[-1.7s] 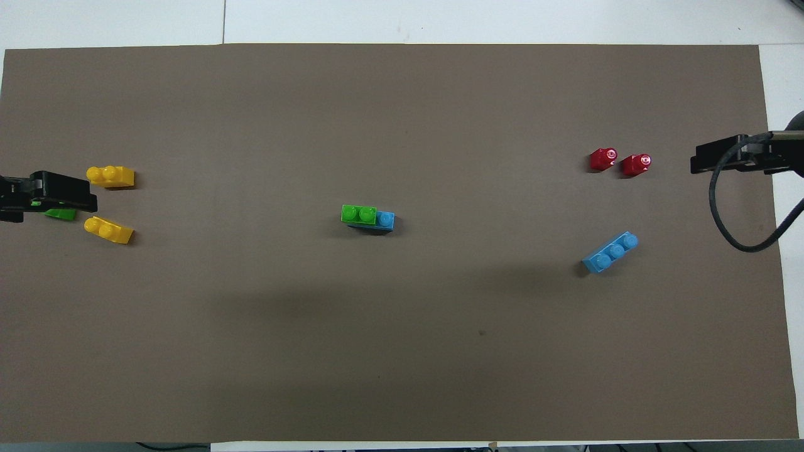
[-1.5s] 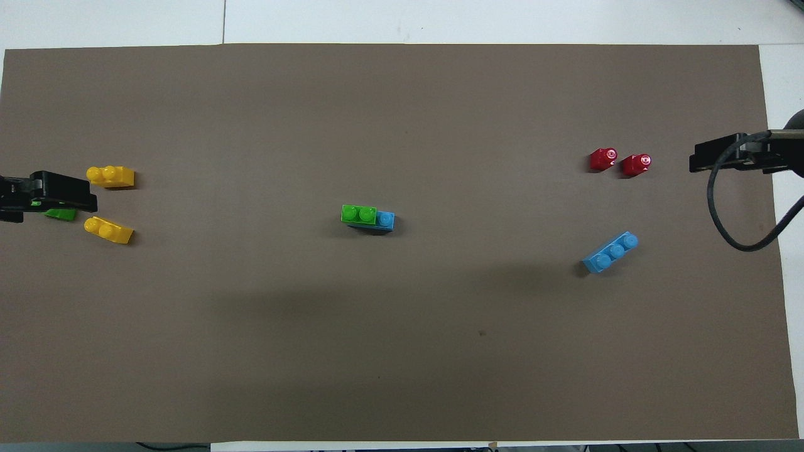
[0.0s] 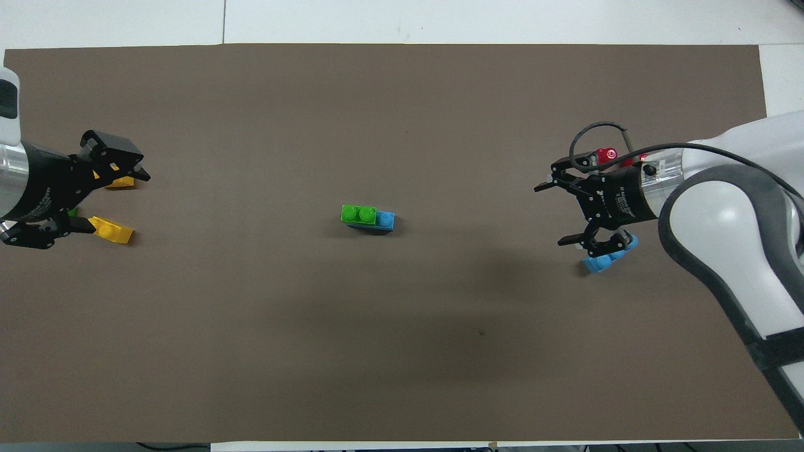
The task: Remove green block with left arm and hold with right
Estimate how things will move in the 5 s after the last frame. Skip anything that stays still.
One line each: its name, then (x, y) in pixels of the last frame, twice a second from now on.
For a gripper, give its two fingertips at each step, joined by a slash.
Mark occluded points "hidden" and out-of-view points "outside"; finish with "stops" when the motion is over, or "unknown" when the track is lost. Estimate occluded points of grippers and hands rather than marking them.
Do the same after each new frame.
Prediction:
robot's left gripper: (140, 175)/(90, 223) (142, 174)/(93, 223) (142, 174)/(93, 223) (148, 172)/(104, 225) (150, 171)/(107, 225) (150, 171)/(107, 225) (155, 169)/(118, 227) (155, 169)/(118, 227) (158, 168)/(126, 228) stops
robot's right gripper: (555, 239)/(534, 190) (495, 236)/(492, 185) (458, 242)/(459, 194) (438, 249)/(436, 201) (424, 247)/(423, 201) (405, 247)/(405, 201) (389, 247)/(390, 202) (387, 246)/(389, 202) (385, 245)/(387, 201) (384, 245)/(386, 203) (381, 234)/(381, 216)

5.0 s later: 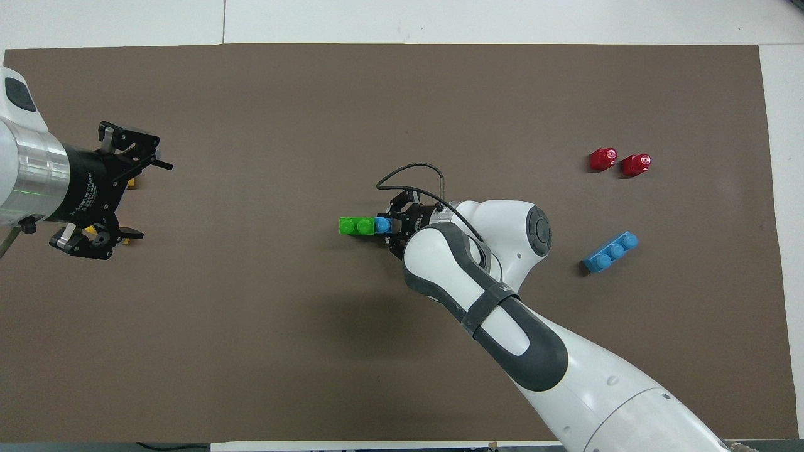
robot's left gripper: (160, 168)/(129, 228) (164, 167)/(140, 230) (229, 186)/(222, 251) (224, 185)/(217, 250) (236, 189)/(240, 252) (289, 201)/(296, 258) (319, 199)/(327, 251) (324, 198)/(333, 247) (339, 209)/(348, 255) (340, 204)/(350, 250) (344, 203)/(352, 244)

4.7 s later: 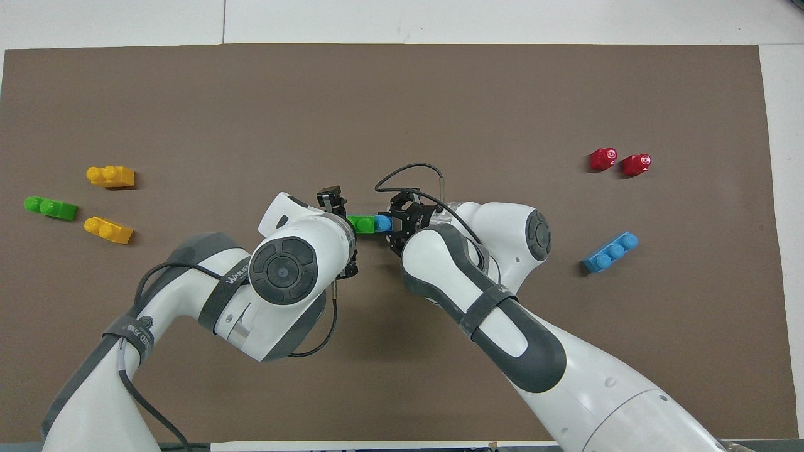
green block: (357, 223) (357, 223) (358, 222) (356, 215) (316, 210) (234, 206) (176, 208) (160, 202) (162, 190) (162, 185) (161, 183)
blue block: (372, 225) (372, 225) (372, 224) (372, 222) (380, 219) (467, 205) (544, 205) (571, 215) stops
robot's left gripper: (341, 201)/(350, 246) (347, 205)/(353, 236) (351, 214)/(354, 231) (345, 207)/(349, 224) (305, 200)/(307, 220) (219, 191)/(214, 211) (165, 195)/(154, 212) (155, 187)/(144, 201) (156, 175)/(146, 189) stops
robot's right gripper: (382, 230)/(382, 214) (382, 230)/(382, 214) (383, 229)/(383, 213) (384, 229)/(384, 213) (394, 226)/(394, 210) (484, 206)/(481, 190) (561, 209)/(556, 193) (585, 218)/(580, 202) (580, 218)/(576, 203) (580, 220)/(574, 199) (598, 222)/(585, 180)

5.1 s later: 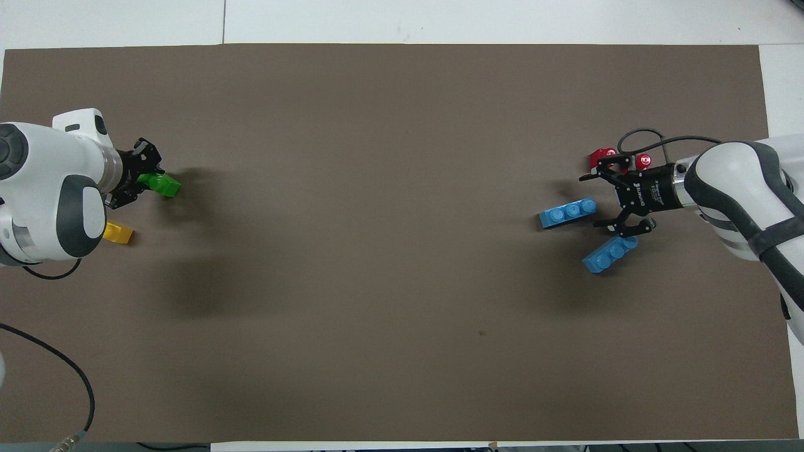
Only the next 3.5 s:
robot's left gripper: (157, 169)/(148, 183) (159, 158)/(135, 194) (133, 142)/(95, 175) (90, 144)/(30, 165) (53, 197)/outside (67, 192)/outside (76, 192)/(6, 204) (86, 200)/(18, 211)
robot's right gripper: (602, 222)/(589, 180) (637, 211)/(621, 168) (689, 175)/(661, 131) (723, 158)/(672, 130) (741, 153)/(679, 143) (745, 163)/(681, 155) stops

